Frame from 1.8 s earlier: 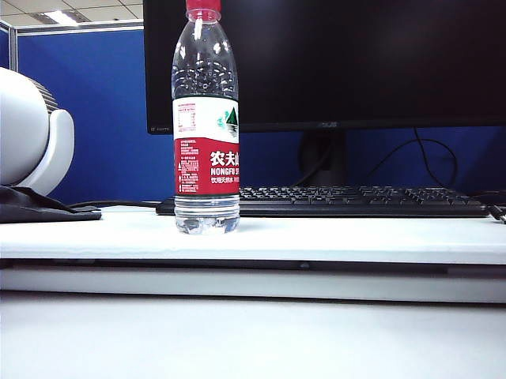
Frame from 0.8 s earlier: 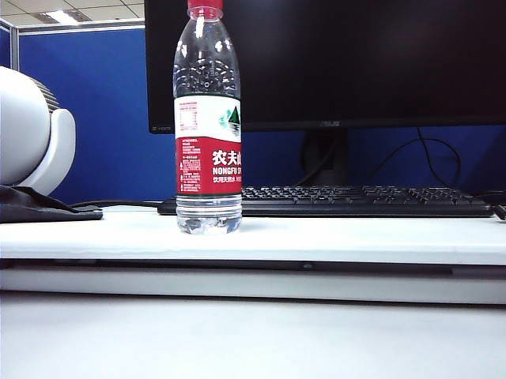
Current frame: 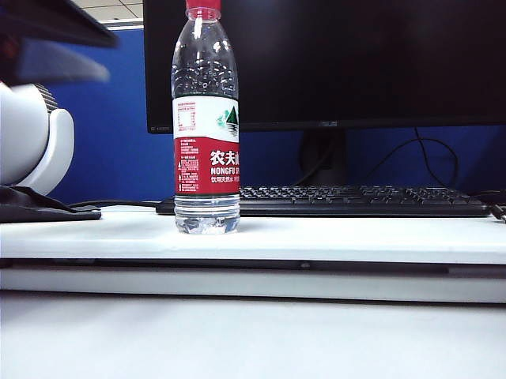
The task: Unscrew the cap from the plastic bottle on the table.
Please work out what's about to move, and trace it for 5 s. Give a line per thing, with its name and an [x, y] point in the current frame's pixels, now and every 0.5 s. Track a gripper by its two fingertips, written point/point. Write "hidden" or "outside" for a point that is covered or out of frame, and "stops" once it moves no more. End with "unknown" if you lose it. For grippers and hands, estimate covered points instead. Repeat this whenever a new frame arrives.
clear plastic water bottle with red and white label: [206, 122] [206, 122] [206, 122] [206, 122] [206, 122] [214, 122] [223, 122] [229, 121] stops
red bottle cap: [203, 5] [203, 5] [203, 5] [203, 5] [203, 5] [211, 4] [220, 4] [227, 2] stops
left gripper: [118, 40]/[108, 74] [150, 78]/[130, 106] [170, 77]/[150, 112] [150, 75]/[136, 111] [163, 108]/[142, 135] [200, 113]/[173, 134] [239, 122]/[208, 137] [265, 142]/[233, 153] [268, 151]/[243, 158] [265, 152]/[245, 158] [268, 150]/[248, 157]

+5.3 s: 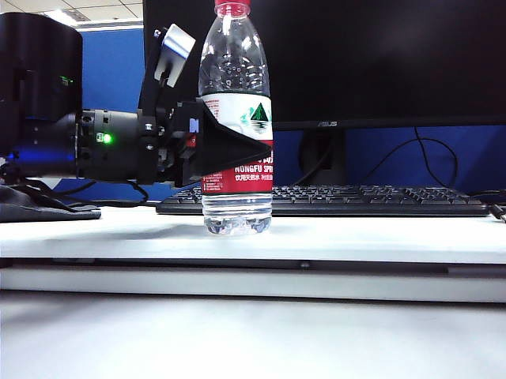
red bottle cap: [232, 2] [232, 2] [231, 2] [233, 2] [236, 2] [239, 3] [234, 4] [231, 3] [238, 1] [243, 0] [236, 0]
right gripper: outside outside [206, 1]/[253, 8] [214, 7]/[254, 15] [217, 9]/[252, 15] [221, 10]/[253, 15] [212, 11]/[244, 16] [212, 7]/[237, 14] [230, 0]/[240, 10] [233, 0]/[240, 6] [228, 0]/[234, 3]

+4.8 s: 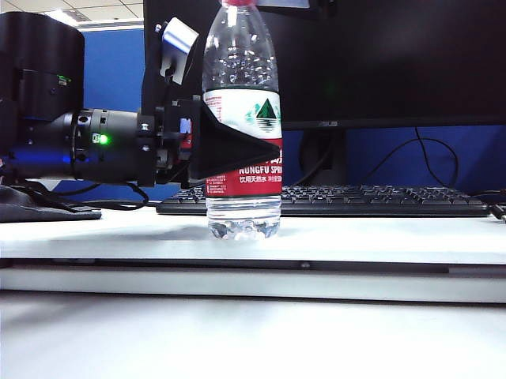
left gripper: [281, 150]/[260, 157] [281, 151]/[260, 158] [271, 151]/[251, 158] [271, 151]/[251, 158] [272, 151]/[251, 158] [273, 151]/[252, 158] [273, 149]/[253, 157] [274, 150]/[254, 157] [273, 151]/[252, 158] [274, 153]/[253, 159] [277, 153]/[256, 159]
right gripper: [229, 0]/[235, 5] [227, 0]/[232, 2] [245, 28]/[271, 53] [236, 20]/[267, 39] [225, 10]/[259, 19] [215, 0]/[252, 1] [210, 0]/[247, 2] [214, 4]/[249, 4] [212, 1]/[245, 6] [219, 0]/[247, 3] [233, 0]/[251, 0]

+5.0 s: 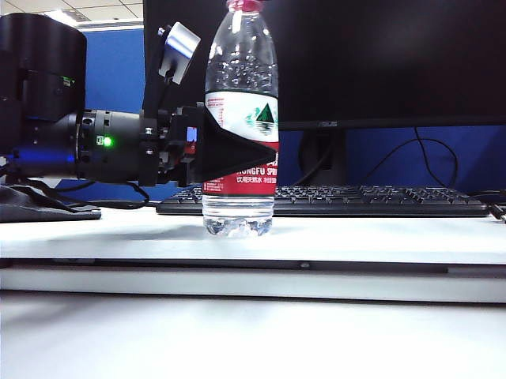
red bottle cap: [245, 0] [244, 0] [238, 0] [229, 0] [228, 0] [230, 0] [232, 1] [225, 1] [230, 2] [233, 2] [237, 1]
right gripper: [234, 0]/[251, 0] [235, 0]/[245, 0] [234, 0]/[245, 2] [243, 0]/[266, 9] outside outside outside outside outside outside outside

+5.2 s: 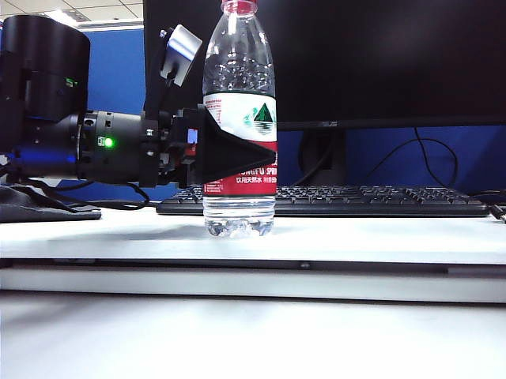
right gripper: outside outside outside [263, 45]/[280, 64] [257, 0]/[280, 8] outside outside outside outside [216, 0]/[251, 3] [218, 0]/[249, 3]

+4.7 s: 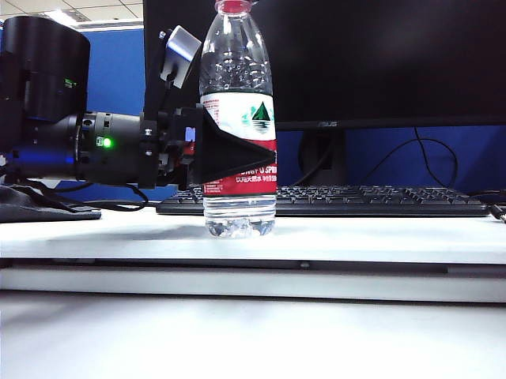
red bottle cap: [233, 0] [234, 0] [244, 0] [241, 0] [237, 0] [237, 0] [237, 0] [237, 0] [236, 0] [237, 0] [248, 0]
right gripper: [216, 0]/[251, 3] [220, 0]/[247, 3] [233, 0]/[247, 1] [246, 0]/[262, 14] outside outside [217, 0]/[260, 1] [217, 0]/[257, 0] [217, 0]/[256, 0] [220, 0]/[256, 0] [232, 0]/[263, 0]

